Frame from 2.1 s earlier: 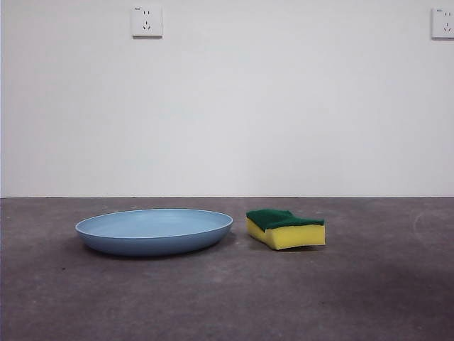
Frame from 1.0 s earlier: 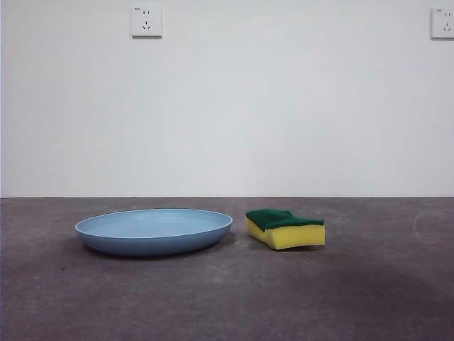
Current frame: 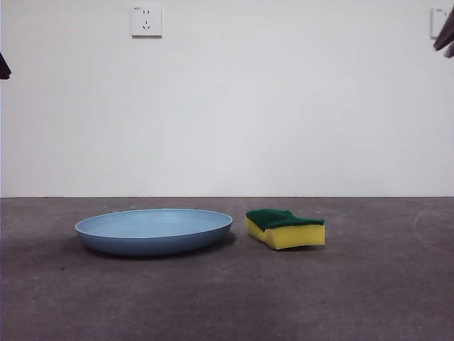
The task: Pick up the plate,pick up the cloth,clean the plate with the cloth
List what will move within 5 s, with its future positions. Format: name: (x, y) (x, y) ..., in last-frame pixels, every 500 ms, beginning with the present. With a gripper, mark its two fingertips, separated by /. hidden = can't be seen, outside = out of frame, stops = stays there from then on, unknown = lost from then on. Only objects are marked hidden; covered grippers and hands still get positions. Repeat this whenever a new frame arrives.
blue plate: (154, 232) (154, 232) (154, 232) (154, 230) (148, 198) (89, 78) (86, 79) (95, 107) (160, 156) (220, 151) (219, 149)
yellow and green sponge: (285, 229) (285, 229) (285, 229) (285, 229) (285, 229) (285, 229) (286, 229) (287, 211) (257, 128) (211, 159) (260, 144)
left gripper: (8, 78)/(11, 73) (23, 118)/(68, 92) (58, 195)/(99, 177) (81, 235)/(115, 223) (90, 185)/(95, 181) (25, 60)/(30, 55) (14, 58)/(20, 54) (34, 85)/(39, 82) (100, 138)/(105, 135) (156, 135)/(161, 132) (152, 137)/(157, 134)
right gripper: (435, 49)/(445, 57) (410, 34)/(453, 68) (412, 36)/(453, 70) (409, 38)/(452, 71) (359, 52)/(410, 88) (272, 154)/(308, 160) (264, 230)/(295, 222) (282, 206)/(292, 202) (255, 116)/(265, 117) (208, 146)/(219, 145) (258, 137)/(265, 134)

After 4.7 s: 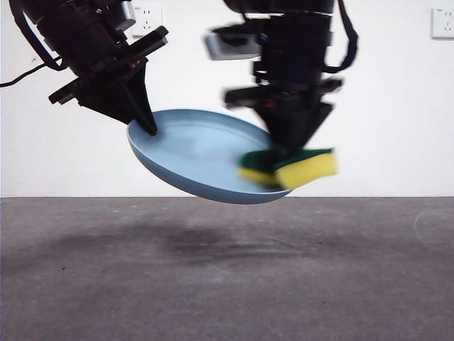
blue plate: (213, 156) (223, 145) (233, 143) (202, 186) (175, 226) (171, 234) stops
yellow and green sponge: (287, 168) (243, 131) (236, 157) (246, 94) (265, 31) (290, 69) (299, 211) (303, 231) stops
left gripper: (150, 138)/(155, 135) (154, 137)/(159, 133) (166, 129)/(171, 125) (140, 170)/(146, 168) (118, 215)/(124, 212) (108, 195)/(146, 191) (103, 74)/(148, 56) (96, 53)/(141, 34) (103, 39)/(147, 16) outside outside
right gripper: (282, 161)/(289, 156) (243, 123)/(251, 121) (234, 143)/(245, 142) (246, 84)/(255, 83) (266, 21)/(274, 22) (291, 60)/(300, 59) (296, 203)/(304, 199) (292, 182)/(324, 180) (289, 158)/(335, 158) outside outside

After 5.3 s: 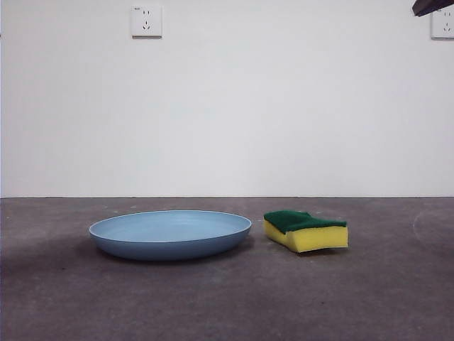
left gripper: (0, 41)/(1, 36) (2, 64)/(6, 56) outside outside outside outside outside outside outside outside outside

